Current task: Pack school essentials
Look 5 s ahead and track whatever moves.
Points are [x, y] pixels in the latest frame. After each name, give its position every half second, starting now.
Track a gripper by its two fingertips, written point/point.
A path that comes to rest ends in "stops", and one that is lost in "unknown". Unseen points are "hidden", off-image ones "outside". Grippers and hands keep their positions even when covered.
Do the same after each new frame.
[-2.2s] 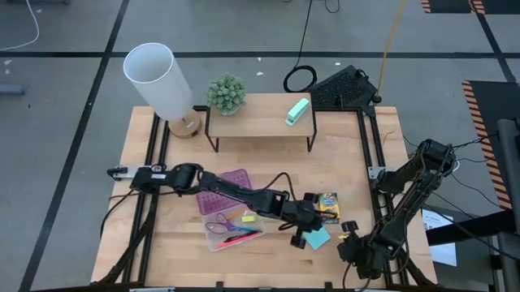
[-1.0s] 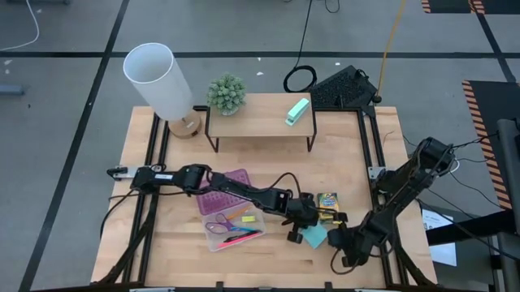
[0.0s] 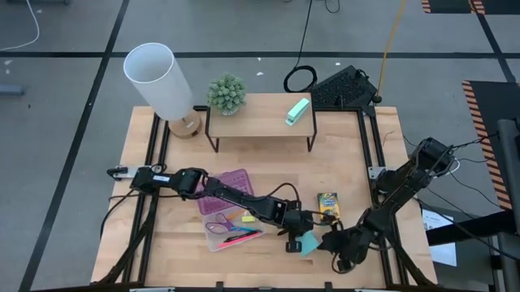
blue sticky note pad: [306, 243] [309, 238] [310, 235] [310, 234] [310, 234] [310, 234] [310, 234] [310, 234] [310, 234] [310, 233] [309, 229]
robot's right gripper: [318, 249]/[318, 249] [316, 253]/[314, 245] [317, 249]/[312, 236] stops

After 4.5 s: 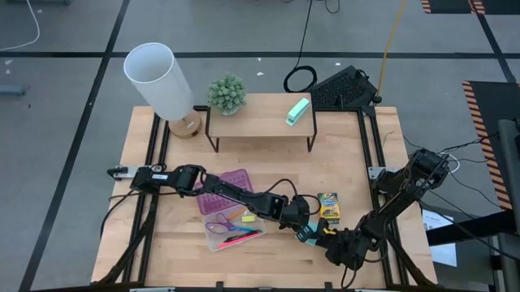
blue sticky note pad: [310, 233] [309, 229] [308, 226] [306, 222] [305, 217] [307, 216] [306, 215] [284, 216] [253, 211] [244, 211] [243, 208]
robot's left gripper: [298, 222]/[298, 222] [303, 224]/[303, 224] [306, 222]/[308, 229] [303, 228]/[304, 240] [300, 214]/[304, 230] [302, 215]/[304, 221] [302, 218]/[302, 220] [280, 218]/[281, 219] [248, 217]/[248, 218] [241, 216]/[241, 216] [240, 210]/[241, 210]
robot's right gripper: [313, 240]/[309, 236] [312, 241]/[310, 238] [312, 240]/[311, 239] [309, 230]/[309, 230] [308, 222]/[308, 222] [307, 222]/[307, 221] [307, 220]/[305, 215] [308, 219]/[305, 204] [314, 215]/[312, 201] stops

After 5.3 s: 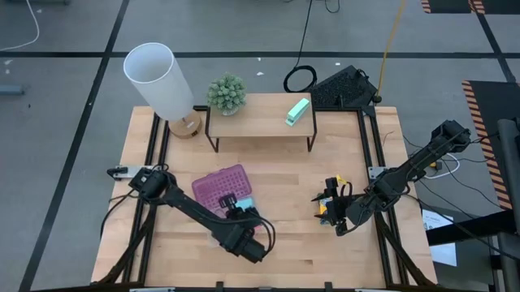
blue sticky note pad: [243, 205] [244, 204] [245, 210] [248, 214] stops
robot's left gripper: [240, 210]/[240, 210] [241, 207]/[242, 207] [244, 211]/[245, 214] [249, 212]/[253, 222] [254, 208]/[260, 222] [250, 207]/[253, 215] [246, 218]/[246, 219] [243, 216]/[243, 216] [242, 212]/[242, 212] stops

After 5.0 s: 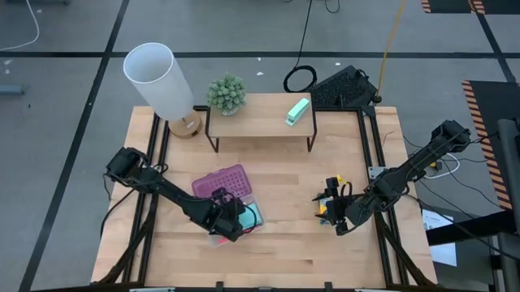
yellow crayon box: [328, 208] [328, 208] [328, 208] [328, 208] [325, 210] [318, 213] [310, 215] stops
robot's left gripper: [239, 210]/[239, 210] [243, 206]/[243, 207] [262, 206]/[262, 207] [266, 206]/[266, 206] [267, 210]/[268, 211] [271, 211]/[272, 211] [279, 215]/[279, 215] [299, 222]/[299, 223] [301, 213]/[301, 213] [303, 200]/[303, 200] [305, 203]/[305, 204]
robot's right gripper: [315, 214]/[313, 201] [315, 214]/[313, 200] [319, 213]/[320, 200] [325, 205]/[332, 197] [342, 196]/[352, 190] [327, 207]/[335, 199] [311, 216]/[316, 205] [320, 226]/[322, 213] [323, 225]/[324, 213] [317, 232]/[316, 220] [321, 233]/[318, 220]

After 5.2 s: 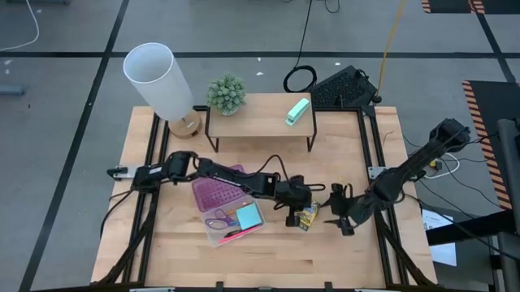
robot's left gripper: [310, 208]/[310, 208] [301, 223]/[301, 223] [300, 217]/[300, 218] [301, 211]/[301, 212] [298, 209]/[298, 209] [296, 203]/[296, 204] [295, 202]/[295, 202] [296, 202]/[296, 203] [296, 202]/[296, 203] [296, 201]/[296, 201] [288, 198]/[288, 202]
robot's right gripper: [324, 223]/[321, 209] [318, 218]/[310, 198] [317, 214]/[311, 194] [321, 219]/[319, 199] [321, 219]/[320, 198] [320, 222]/[315, 203] [315, 213]/[309, 200] [312, 211]/[307, 200] [311, 209]/[308, 202] [309, 208]/[308, 204] [307, 215]/[306, 210]

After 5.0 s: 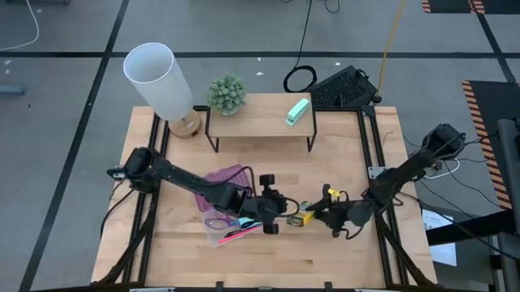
yellow crayon box: [301, 214] [311, 207] [321, 202] [327, 204] [326, 203] [326, 203] [326, 203] [326, 204] [325, 207] stops
robot's left gripper: [288, 198]/[288, 202] [287, 204]/[289, 218] [306, 190]/[312, 211] [315, 188]/[320, 211] [317, 194]/[320, 209] [318, 197]/[319, 207] [318, 197]/[319, 207] [317, 197]/[319, 207] [317, 199]/[318, 209] [318, 204]/[318, 213] [318, 206]/[317, 215]
robot's right gripper: [307, 215]/[306, 210] [315, 211]/[314, 204] [323, 204]/[322, 197] [328, 207]/[327, 200] [327, 206]/[326, 199] [327, 206]/[326, 199] [327, 206]/[326, 199] [326, 206]/[325, 199] [324, 207]/[324, 201] [322, 208]/[323, 203] [321, 212]/[324, 199]

